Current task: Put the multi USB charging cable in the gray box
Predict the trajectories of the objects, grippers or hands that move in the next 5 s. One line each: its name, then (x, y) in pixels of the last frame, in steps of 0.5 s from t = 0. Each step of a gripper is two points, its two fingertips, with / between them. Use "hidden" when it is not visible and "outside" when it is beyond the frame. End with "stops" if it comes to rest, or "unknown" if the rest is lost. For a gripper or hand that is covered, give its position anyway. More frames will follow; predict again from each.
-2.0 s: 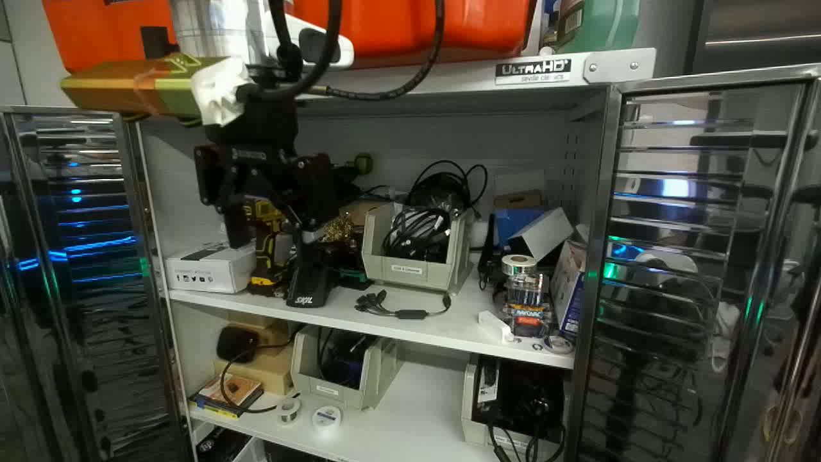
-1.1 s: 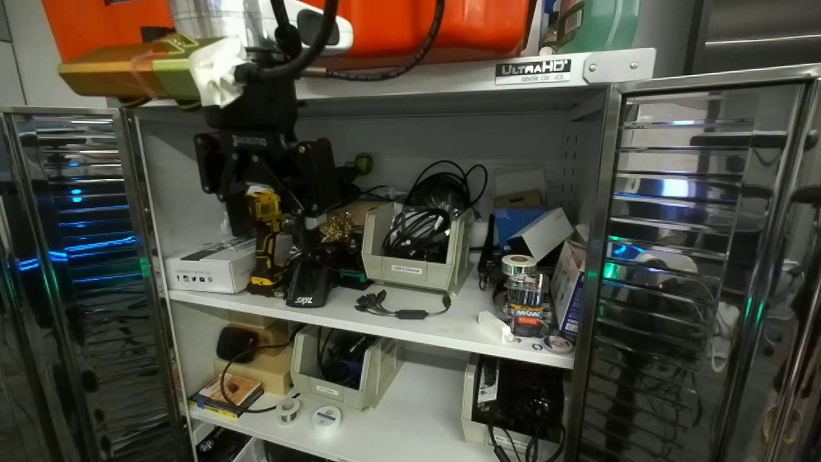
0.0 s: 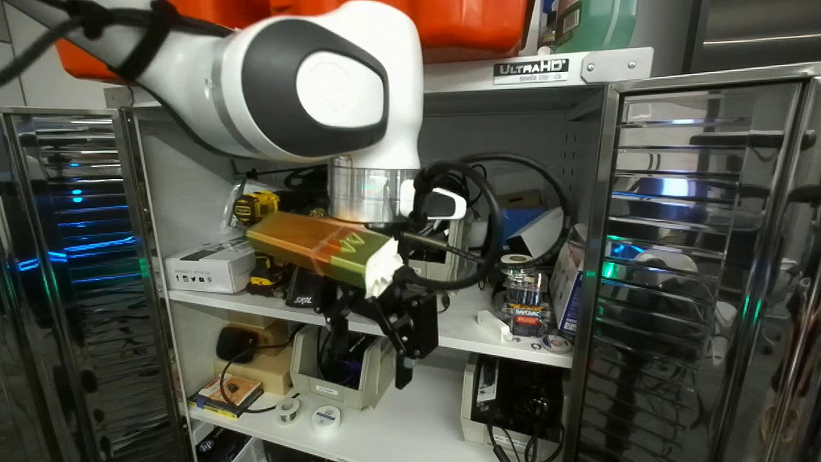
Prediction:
gripper: (404, 384)/(344, 355) (448, 374)/(395, 353) (444, 337)/(402, 319) (434, 319)/(399, 300) (428, 314)/(397, 293) (426, 315)/(397, 294) (424, 324)/(397, 302) (426, 325)/(400, 304) (421, 325)/(407, 314) (420, 326)/(408, 317) (427, 334)/(414, 325)

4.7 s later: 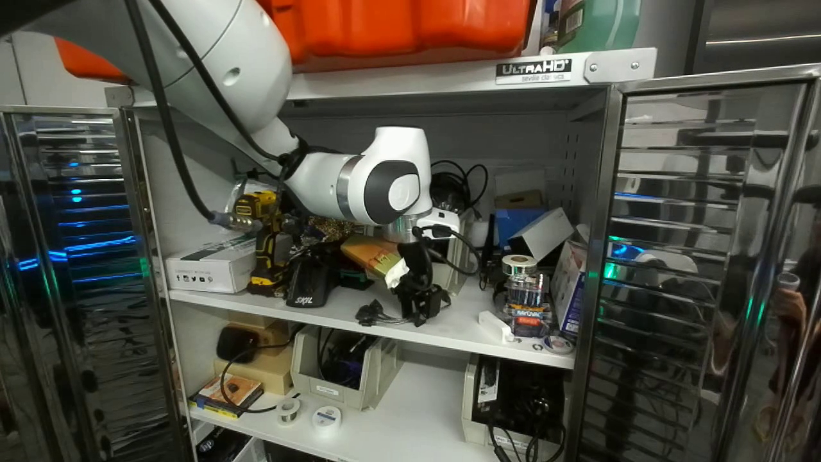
black multi USB charging cable: (402, 312) (405, 291) (409, 271) (414, 250) (424, 228) (428, 225) (427, 228) stops
gripper: (422, 327)/(410, 318) (427, 337)/(414, 328) (428, 300)/(413, 293) (419, 235)/(404, 230) (431, 209)/(415, 203) (447, 217)/(433, 212) (439, 210)/(425, 206) (428, 212)/(401, 205) (437, 222)/(402, 212) (416, 258)/(379, 245) (353, 341)/(312, 314)

